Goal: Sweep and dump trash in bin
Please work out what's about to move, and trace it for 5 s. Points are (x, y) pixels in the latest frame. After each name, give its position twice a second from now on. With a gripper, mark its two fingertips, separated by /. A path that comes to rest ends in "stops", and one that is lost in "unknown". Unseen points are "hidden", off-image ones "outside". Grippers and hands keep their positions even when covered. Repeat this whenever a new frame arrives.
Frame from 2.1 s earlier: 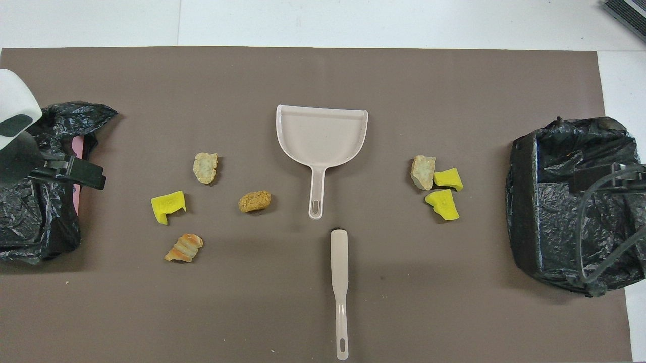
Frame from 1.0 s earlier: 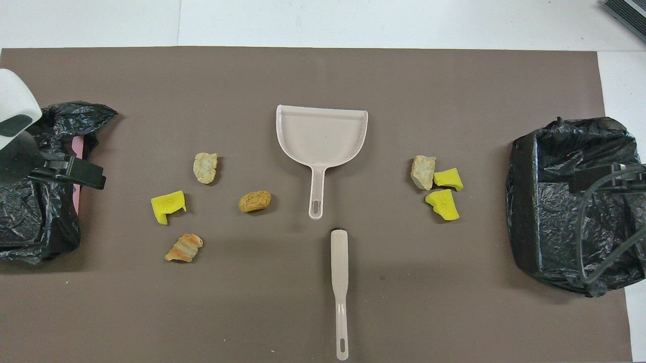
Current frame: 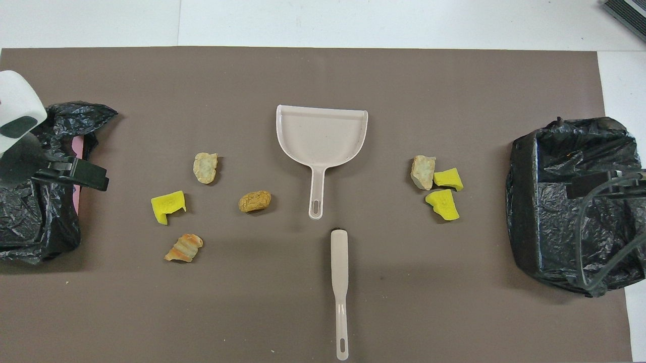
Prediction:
beige hand brush: (340, 292) (340, 292) (340, 292) (340, 292) (340, 292) (340, 292) (340, 292) (340, 292) (340, 292) (312, 284) (243, 262)
robot's left gripper: (102, 183)/(49, 178) (108, 188)/(56, 182) (173, 222)/(127, 211) (247, 258)/(207, 245) (330, 295)/(289, 286) (358, 308)/(319, 302) (352, 312)/(330, 309) (350, 313)/(333, 311) (345, 312)/(334, 311) (309, 301)/(298, 301) (245, 274)/(233, 276)
robot's right gripper: (635, 189)/(575, 190) (633, 196)/(573, 197) (632, 200)/(572, 201) (630, 201)/(571, 203) (627, 207)/(568, 209) (625, 209)/(567, 211) (621, 215)/(564, 217) (620, 219)/(563, 222) (617, 218)/(560, 221) (612, 213)/(556, 215) (516, 180)/(462, 176)

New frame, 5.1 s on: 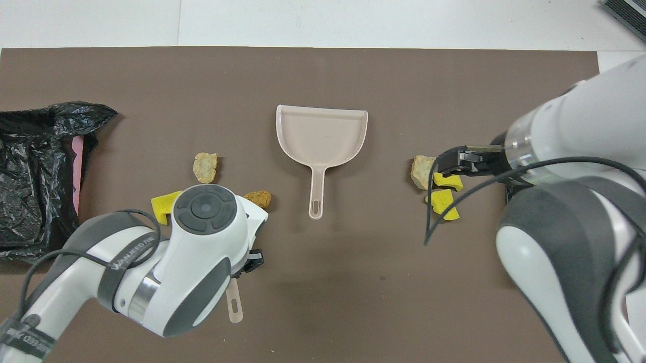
beige dustpan: (321, 151) (321, 151) (321, 151) (324, 152) (328, 155) (332, 167) (334, 179) (322, 195) (313, 207) stops
beige hand brush: (224, 256) (151, 270) (144, 275) (169, 262) (196, 245) (183, 229) (176, 220) (176, 206) (190, 201) (237, 214) (271, 219)
pale bread piece: (205, 167) (205, 167) (205, 167) (205, 166) (206, 165) (208, 160) (208, 159) (210, 157) (224, 159) (268, 169) (307, 177)
yellow sponge scrap: (168, 206) hidden (140, 217) (165, 200) (193, 182) (200, 181) (204, 181) (205, 179) (219, 180) (265, 190) (306, 198)
brown nugget: (255, 201) (255, 201) (255, 201) (255, 201) (256, 200) (258, 199) (258, 199) (258, 199) (259, 199) (272, 205) (303, 222)
striped croissant piece: hidden (184, 248) (184, 248) (204, 235) (226, 220) (229, 217) (230, 216) (230, 216) (234, 217) (249, 218) (268, 212)
robot's left gripper: (229, 271)/(217, 274) (169, 283)/(157, 288) (163, 288)/(152, 292) (192, 274)/(181, 277) (207, 256)/(197, 257) (189, 246)/(177, 246) (156, 231)/(145, 230) (169, 214)/(160, 214) (215, 226)/(205, 225) (271, 245)/(261, 244) (275, 234)/(265, 234)
robot's right gripper: (489, 170)/(438, 166) (393, 166)/(352, 163) (344, 181)/(306, 178) (336, 187)/(315, 186) (342, 180)/(329, 182) (383, 186)/(373, 195) (384, 211)/(379, 224) (366, 216)/(362, 228) stops

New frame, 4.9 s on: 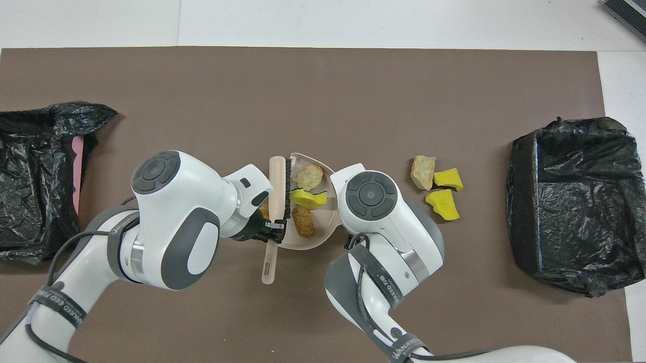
beige dustpan: (314, 205) (314, 205) (314, 205) (316, 204) (320, 203) (370, 188) (446, 171) (557, 186) (641, 228) (645, 228) (640, 220)
beige hand brush: (275, 218) (261, 223) (239, 255) (253, 257) (242, 245) (251, 256) (280, 285) (301, 299) stops
pale bread piece: (308, 177) (304, 176) (304, 176) (310, 175) (319, 172) (371, 157) (450, 139) (555, 154) (632, 193) (623, 194) (558, 246)
yellow sponge scrap: (308, 199) (300, 196) (299, 196) (310, 194) (326, 191) (379, 178) (458, 163) (566, 178) (640, 219) (635, 216) (560, 209)
brown nugget: (303, 222) (303, 222) (303, 222) (313, 219) (329, 215) (381, 204) (457, 192) (566, 210) (644, 245) (640, 241) (595, 244)
striped croissant piece: (268, 212) hidden (266, 220) (292, 224) (311, 227) (359, 215) (430, 200) (533, 215) (623, 255) (614, 255) (548, 187)
robot's left gripper: (279, 237)/(269, 237) (255, 251)/(244, 255) (250, 278)/(239, 281) (275, 290)/(265, 287) (249, 267)/(239, 266) (251, 268)/(241, 269) (303, 313)/(292, 315) (309, 317)/(299, 319) (305, 292)/(275, 297) (246, 220)/(206, 227) (164, 180)/(118, 183)
robot's right gripper: (365, 216)/(361, 228) (365, 217)/(361, 228) (365, 217)/(361, 228) (365, 217)/(361, 228) (372, 217)/(367, 229) (427, 206)/(420, 218) (564, 204)/(555, 217) outside outside outside outside

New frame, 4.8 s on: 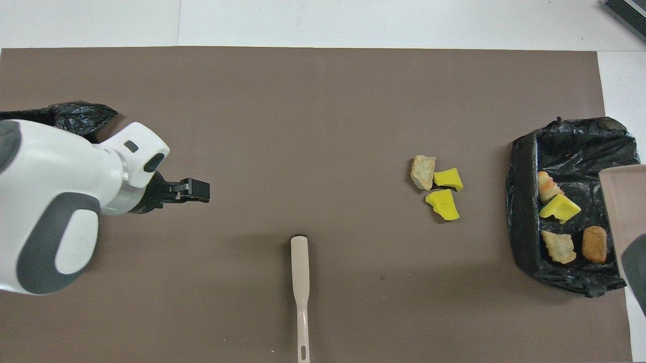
beige dustpan: (645, 227) (631, 209) (511, 169) (446, 150) (358, 116) (336, 117) (314, 123) (307, 126) stops
brown nugget: (595, 244) hidden hidden hidden (617, 242) stops
robot's left gripper: (192, 190)/(149, 195) (119, 185)/(69, 186) (108, 186)/(57, 184) (105, 185)/(53, 183) (105, 185)/(53, 183) (105, 185)/(54, 183) (105, 185)/(53, 183) (105, 185)/(54, 183) (103, 185)/(51, 183) (125, 164)/(75, 159) (212, 147)/(170, 138)
robot's right gripper: outside outside (572, 213)/(556, 225) (451, 199)/(434, 202) (370, 153)/(356, 153) (333, 153)/(320, 153) (318, 158)/(305, 158) (328, 159)/(292, 159) (322, 227)/(281, 232) (329, 313)/(287, 320) (330, 331)/(291, 337)

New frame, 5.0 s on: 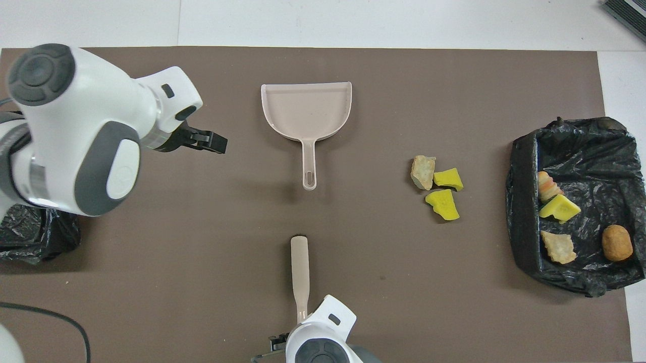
beige dustpan: (307, 126) (307, 126) (307, 126) (307, 126) (306, 123) (299, 107) (297, 108) (312, 156) (328, 186) (342, 193) (347, 195)
beige hand brush: (301, 298) (303, 298) (310, 295) (335, 285) (374, 268) (425, 245) (482, 219) (490, 210) (463, 211) (423, 214) (405, 215)
beige bread chunk: (423, 171) (423, 171) (423, 171) (423, 171) (423, 171) (423, 171) (423, 171) (423, 171) (411, 170) (382, 169) (352, 178)
small yellow sponge piece: (448, 178) (448, 178) (448, 178) (448, 178) (448, 178) (448, 178) (448, 178) (448, 178) (431, 182) (392, 190) (355, 201)
yellow sponge chunk: (442, 204) (442, 204) (442, 204) (442, 204) (442, 204) (442, 204) (442, 204) (442, 204) (432, 208) (410, 213) (402, 207)
robot's left gripper: (218, 147)/(177, 138) (301, 163)/(262, 158) (331, 167)/(293, 168) (323, 162)/(287, 163) (310, 163)/(298, 163) (276, 141)/(264, 136) (252, 151)/(243, 141) (255, 184)/(250, 172) (269, 202)/(266, 189) (295, 218)/(292, 206) (296, 218)/(293, 206)
robot's right gripper: (330, 330)/(291, 336) (323, 328)/(295, 332) (321, 327)/(310, 329) (348, 313)/(337, 316) (397, 302)/(385, 305) (472, 261)/(459, 263) (517, 241)/(504, 243) (513, 237)/(501, 240) (486, 232)/(476, 234) (430, 239)/(420, 241) (408, 247)/(397, 249)

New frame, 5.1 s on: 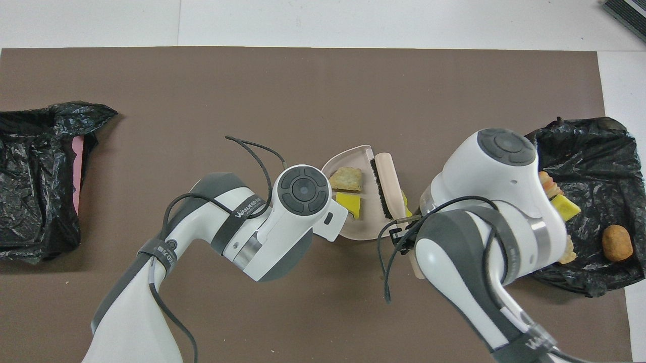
beige dustpan: (348, 196) (346, 196) (344, 198) (339, 192) (285, 168) (232, 149) (173, 147) (88, 164) (3, 181) hidden hidden
beige hand brush: (401, 216) (433, 233) (405, 244) (410, 238) (390, 287) (351, 298) (350, 304) stops
beige bread chunk: (346, 179) (343, 178) (342, 180) (336, 174) (285, 151) (236, 129) (187, 124) hidden hidden (24, 162) (34, 167)
small yellow sponge piece: (347, 204) (344, 204) (344, 206) (336, 200) (283, 175) (231, 155) (177, 149) hidden hidden hidden hidden
yellow sponge chunk: (401, 206) (394, 205) (368, 209) (358, 204) (306, 184) (253, 167) (199, 164) hidden hidden hidden hidden
robot's left gripper: (296, 218)/(293, 206) (290, 215)/(287, 203) (288, 217)/(285, 205) (274, 208)/(271, 196) (216, 174)/(215, 162) (140, 146)/(141, 132) (11, 157)/(15, 142) outside outside outside outside
robot's right gripper: (417, 246)/(406, 248) (452, 261)/(442, 264) (417, 271)/(407, 273) (434, 275)/(422, 277) (387, 333)/(374, 332) (360, 335)/(348, 335) (360, 337)/(349, 337) (367, 318)/(329, 319) (410, 245)/(368, 241) (440, 229)/(393, 222) (511, 200)/(461, 193)

